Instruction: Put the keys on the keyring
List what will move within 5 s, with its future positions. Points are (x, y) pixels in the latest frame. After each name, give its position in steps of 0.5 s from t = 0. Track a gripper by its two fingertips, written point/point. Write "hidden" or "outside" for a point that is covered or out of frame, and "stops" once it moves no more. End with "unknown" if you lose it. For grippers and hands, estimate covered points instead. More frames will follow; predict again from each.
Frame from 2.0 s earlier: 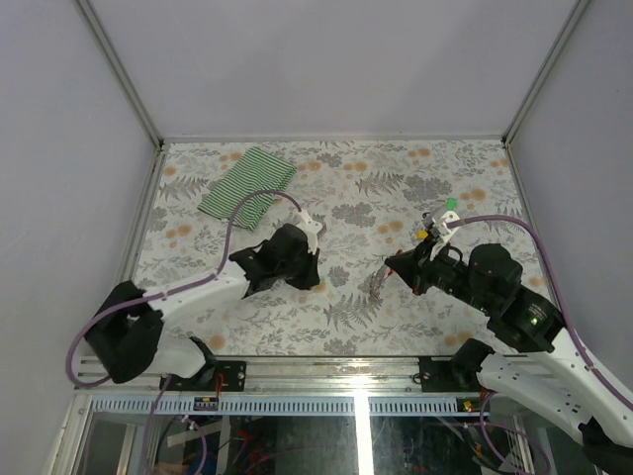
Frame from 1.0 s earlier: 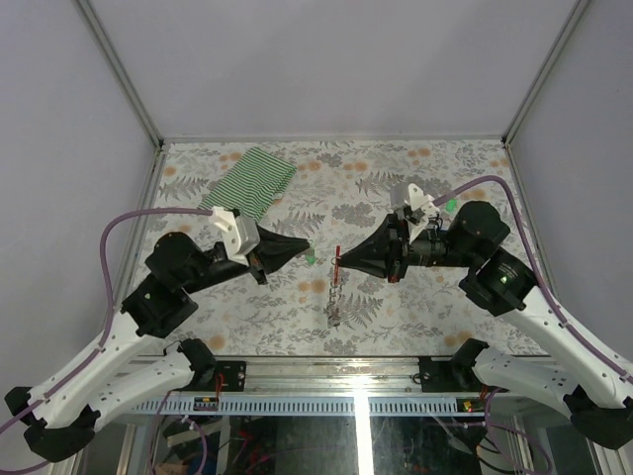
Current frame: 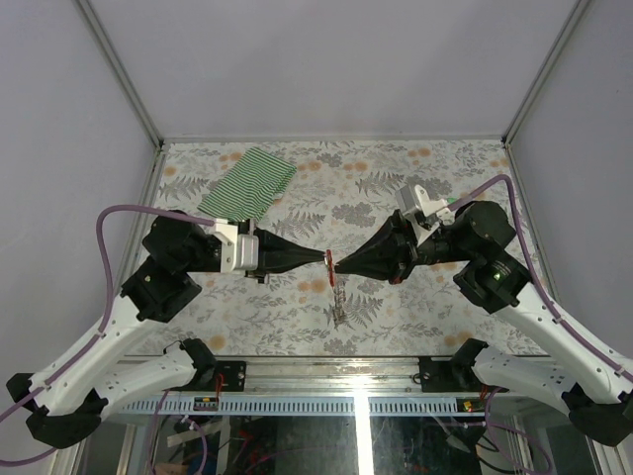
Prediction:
keyring with red handle: (335, 286) (336, 282) (337, 278) (338, 275) (339, 273) (339, 274) (348, 259) (345, 269) stops
key with green tag: (325, 259) (326, 259) (328, 259) (329, 259) (330, 259) (332, 259) (342, 254) (341, 253) (343, 255) stops
robot's left gripper: (326, 256)/(326, 256) (328, 260)/(328, 260) (328, 259)/(328, 259) (329, 259)/(329, 259) (331, 259)/(331, 259) (332, 257)/(332, 258) (339, 253)/(339, 257) (328, 235)/(329, 247) (340, 234)/(341, 248) (346, 237)/(346, 251) (348, 246)/(348, 247)
robot's right gripper: (336, 266)/(336, 266) (334, 260)/(334, 260) (335, 255)/(335, 255) (338, 253)/(338, 253) (339, 249)/(339, 249) (343, 246)/(343, 246) (351, 233)/(351, 233) (351, 239)/(351, 239) stops

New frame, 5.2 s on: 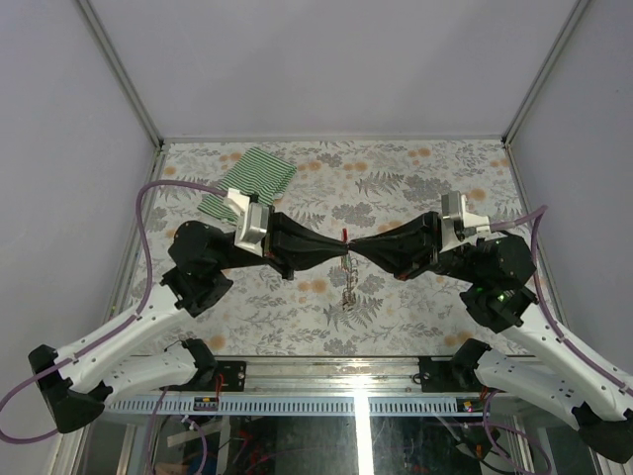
keyring with red handle: (348, 269) (342, 266) (330, 278) (330, 295) (331, 294) (330, 295) (330, 294) (329, 287) (335, 289) (336, 286) (339, 276)
key with green tag: (344, 260) (337, 259) (323, 272) (324, 279) (322, 280) (322, 280) (322, 280) (325, 278) (328, 278) (332, 275) (334, 271)
robot's left gripper: (349, 246)/(349, 247) (342, 245)/(342, 246) (327, 262)/(327, 262) (329, 272)/(329, 273) (329, 273)/(329, 273) (330, 274)/(330, 274) (328, 271)/(328, 272) (324, 270)/(324, 279) (327, 272)/(327, 272) (330, 270)/(330, 270) (333, 267)/(333, 272)
robot's right gripper: (351, 242)/(351, 242) (369, 248)/(371, 233) (342, 273)/(342, 260) (334, 272)/(334, 259) (333, 274)/(332, 264) (331, 271)/(330, 266) (330, 267)/(330, 267) (332, 265)/(332, 265) (334, 265)/(334, 265) (339, 259)/(339, 259) (340, 252)/(340, 252)

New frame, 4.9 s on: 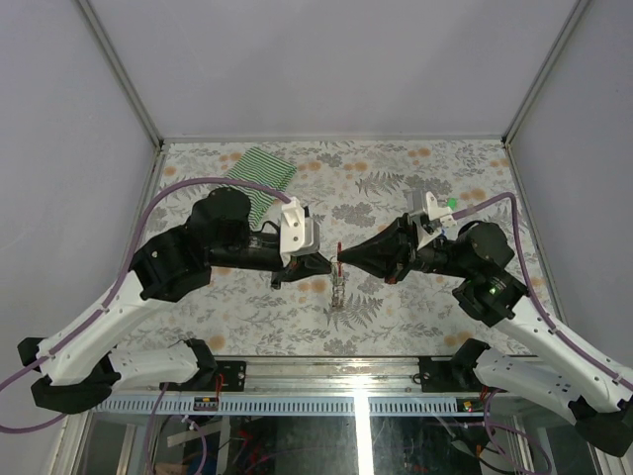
keyring with red handle: (338, 276) (340, 276) (341, 276) (346, 279) (342, 279) (336, 273) (327, 285) (320, 291) (321, 291) (324, 289) (337, 289)
robot's left gripper: (333, 269)/(333, 271) (329, 256)/(331, 268) (337, 249)/(339, 262) (342, 254)/(344, 263) (346, 260)/(346, 260) (339, 256)/(339, 257) (324, 270)/(324, 271) (320, 274)/(320, 274) (321, 274)/(321, 275) (321, 271)/(321, 274) (318, 265)/(319, 278)
robot's right gripper: (338, 254)/(338, 254) (344, 252)/(344, 252) (345, 251)/(345, 251) (348, 251)/(348, 251) (348, 251)/(348, 251) (356, 257)/(357, 244) (339, 267)/(340, 253) (327, 275)/(326, 260) (324, 273)/(323, 265) (323, 270)/(323, 270) (336, 266)/(336, 266)

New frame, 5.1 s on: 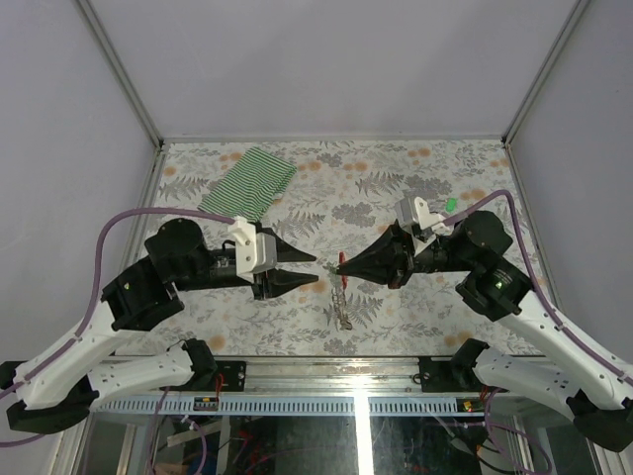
keyring with red handle: (341, 289) (338, 295) (348, 302) (348, 302) (347, 297) (348, 292) (349, 288) (349, 284) stops
key with green tag: (332, 270) (335, 281) (338, 283) (338, 283) (342, 283) (342, 280) (342, 276) (344, 273) (349, 269) stops
robot's left gripper: (320, 264)/(321, 278) (338, 274)/(336, 294) (340, 277)/(337, 298) (344, 278)/(342, 295) (344, 284)/(344, 285) (342, 279)/(342, 280) (348, 276)/(348, 283) (329, 257)/(330, 271) (346, 262)/(346, 274) (348, 262)/(347, 273) (351, 265)/(351, 266)
robot's right gripper: (337, 269)/(337, 269) (344, 278)/(344, 278) (346, 281)/(346, 281) (346, 280)/(346, 280) (351, 280)/(351, 280) (353, 272)/(353, 272) (352, 266)/(352, 266) (357, 261)/(357, 261) (357, 259)/(357, 259) stops

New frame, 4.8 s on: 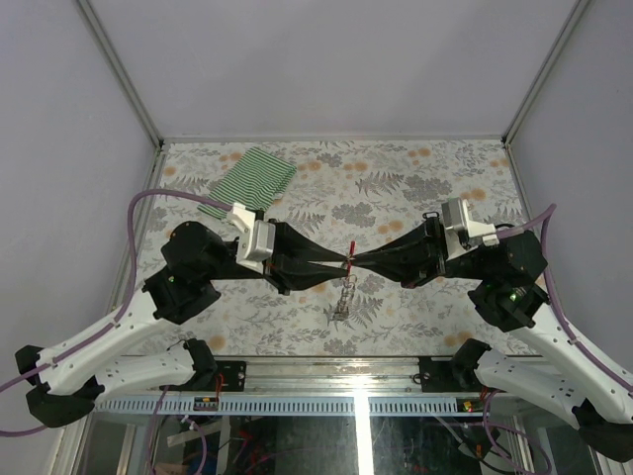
keyring with red handle: (347, 281) (353, 284) (340, 280) (333, 280) (331, 283) (327, 287) (334, 284) (342, 311) (344, 306) (345, 304) (350, 302)
key with green tag: (347, 267) (351, 271) (337, 273) (329, 274) hidden hidden (333, 273) (341, 286) (343, 282) stops
robot's left gripper: (350, 261)/(350, 270) (352, 265)/(352, 265) (339, 260)/(339, 260) (329, 265)/(329, 265) (326, 273)/(326, 273) (325, 273)/(325, 273) (317, 265)/(318, 278) (332, 261)/(334, 279) (343, 272)/(341, 289) (346, 273)/(345, 289) (352, 266)/(352, 283)
robot's right gripper: (352, 258)/(352, 258) (353, 260)/(353, 259) (355, 265)/(356, 253) (339, 272)/(339, 259) (332, 274)/(332, 261) (329, 271)/(329, 271) (336, 270)/(336, 270) (347, 279)/(347, 279) (348, 280)/(348, 280) (354, 274)/(354, 274) (354, 274)/(354, 274)

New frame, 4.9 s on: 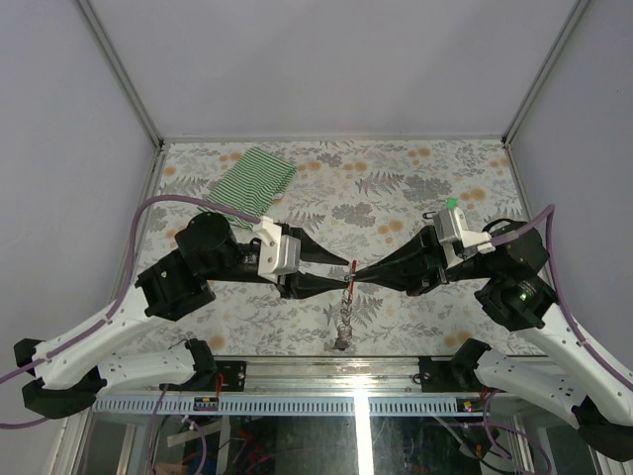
keyring with red handle: (347, 304) (361, 294) (353, 288) (353, 289) (353, 286) (358, 256) (360, 247) (361, 251) (358, 251) (358, 259) (358, 250)
key with green tag: (347, 281) (350, 282) (348, 278) (346, 276) (347, 270) (353, 247) (356, 241) stops
robot's left gripper: (351, 267)/(351, 284) (358, 275)/(355, 294) (355, 280)/(355, 282) (354, 274)/(353, 280) (349, 261)/(349, 277) (342, 249)/(346, 266) (351, 244)/(355, 259) (357, 244)/(360, 253) (358, 244)/(361, 253) (358, 244)/(361, 253) (360, 249)/(360, 249)
robot's right gripper: (354, 275)/(354, 275) (354, 274)/(354, 274) (356, 272)/(356, 272) (357, 267)/(357, 267) (358, 260)/(358, 260) (362, 234)/(362, 234) (363, 228)/(363, 228) stops

